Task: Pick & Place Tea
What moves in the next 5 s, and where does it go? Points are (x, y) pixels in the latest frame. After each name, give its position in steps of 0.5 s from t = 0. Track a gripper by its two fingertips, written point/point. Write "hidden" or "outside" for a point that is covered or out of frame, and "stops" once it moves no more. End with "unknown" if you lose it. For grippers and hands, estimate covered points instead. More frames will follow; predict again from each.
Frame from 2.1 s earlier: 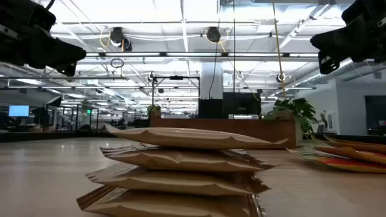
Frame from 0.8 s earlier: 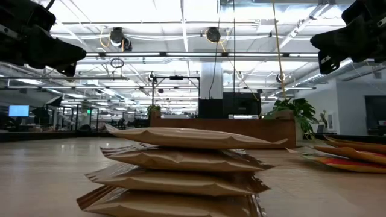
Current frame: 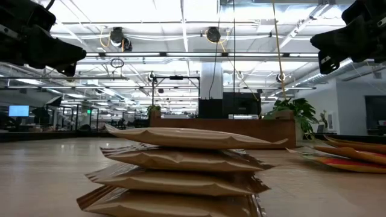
robot's left gripper: (87, 55)/(84, 53) (87, 55)/(84, 53) (87, 55)/(84, 53) (87, 55)/(84, 53) (87, 55)/(84, 53) (87, 55)/(84, 53) (88, 52)/(84, 50) (88, 8)/(85, 4) (99, 32)/(96, 28) (148, 13)/(147, 9) outside
robot's right gripper: (315, 53)/(315, 53) (315, 53)/(315, 53) (315, 53)/(315, 53) (315, 53)/(315, 53) (315, 53)/(315, 53) (315, 53)/(315, 53) (315, 52)/(315, 52) (315, 54)/(315, 54) (318, 60)/(318, 60) (319, 49)/(319, 49) (355, 45)/(355, 45)

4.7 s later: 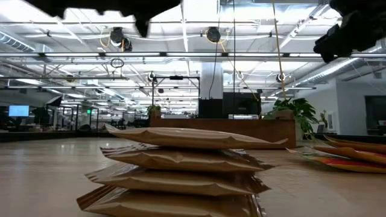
robot's right gripper: (317, 50)/(317, 50) outside outside outside outside outside outside outside outside outside outside

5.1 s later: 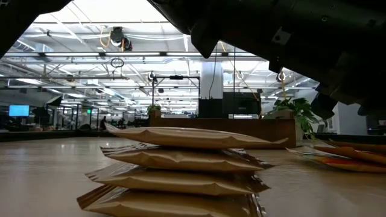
red strawberry tea packet: (364, 143) (364, 143) (364, 143) (364, 143) (364, 143) (364, 143) (364, 143) (364, 143) (366, 144) (369, 146) (375, 142)
orange and red tea packet: (353, 155) (353, 155) (353, 155) (353, 155) (353, 155) (353, 155) (353, 155) (353, 155) (351, 156) (347, 156) (343, 157)
yellow and red tea packet: (346, 164) (346, 164) (346, 164) (346, 164) (346, 164) (346, 164) (346, 164) (346, 164) (343, 164) (339, 164) (333, 164)

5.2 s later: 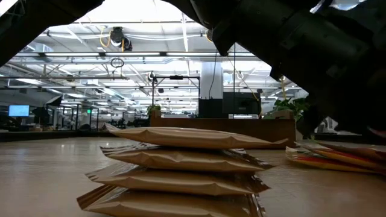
red strawberry tea packet: (379, 137) (370, 92) (345, 51) (329, 57) (334, 60) (334, 59) (336, 62) (345, 77) (280, 70) (259, 89) (255, 111)
robot's left gripper: outside (371, 37)/(371, 37) (346, 18)/(347, 18) (322, 39)/(322, 39) (329, 33)/(330, 33) (330, 33)/(330, 33) (318, 35)/(322, 34) outside (146, 40)/(144, 38) (137, 50)/(134, 48) (132, 49)/(129, 46)
robot's right gripper: outside outside outside outside/(342, 20) (382, 21)/(345, 39) (359, 51)/(342, 57) (354, 55)/(353, 56) (367, 72)/(367, 72) (278, 58)/(278, 58) (264, 88)/(264, 88) (262, 110)/(262, 110)

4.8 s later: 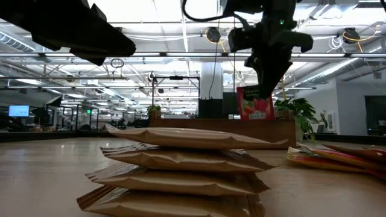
red strawberry tea packet: (256, 105) (253, 119) (253, 121) (252, 123) stops
orange mango tea packet: (361, 153) (361, 153) (361, 153) (361, 153) (361, 153) (361, 153) (356, 152) (349, 152) (347, 151) (348, 151) (355, 150)
orange and red tea packet: (342, 157) (342, 157) (342, 157) (342, 157) (342, 157) (342, 157) (338, 157) (334, 157) stops
yellow and red tea packet: (330, 163) (330, 163) (330, 163) (330, 163) (330, 163) (330, 163) (326, 163) (321, 163) stops
robot's left gripper: (136, 51)/(133, 48) (129, 47)/(125, 44) (128, 51)/(125, 48) (123, 67)/(120, 65) (170, 44)/(170, 40) (322, 27)/(326, 21) (366, 85)/(383, 76) (335, 140)/(368, 126) (327, 143)/(358, 131) (325, 152)/(355, 142) (345, 143)/(372, 130)
robot's right gripper: (263, 101)/(263, 101) (265, 115)/(265, 115) (264, 115)/(263, 114) (254, 92)/(252, 89) (305, 38)/(305, 39) outside outside outside outside outside outside

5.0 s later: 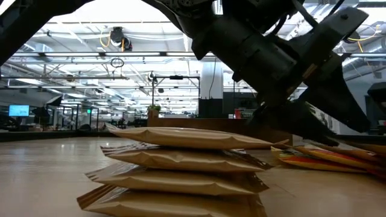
orange mango tea packet: (355, 150) (357, 148) (355, 149) (353, 148) (356, 142) (305, 98) (294, 59) (296, 59) (305, 56) (283, 53) (253, 51)
robot's left gripper: (345, 143)/(372, 130) (357, 140)/(360, 139) (323, 154)/(344, 145) (319, 147)/(345, 134) (336, 135)/(340, 133) (296, 70)/(296, 69) (291, 36)/(291, 36) (297, 35)/(297, 34) (298, 34)/(298, 34) (293, 23)/(297, 20) (202, 11)/(201, 8)
robot's right gripper: outside outside outside outside outside (384, 69)/(384, 69) outside (331, 5)/(295, 29) (308, 27)/(300, 32) (303, 46)/(303, 47) (259, 39)/(259, 39)

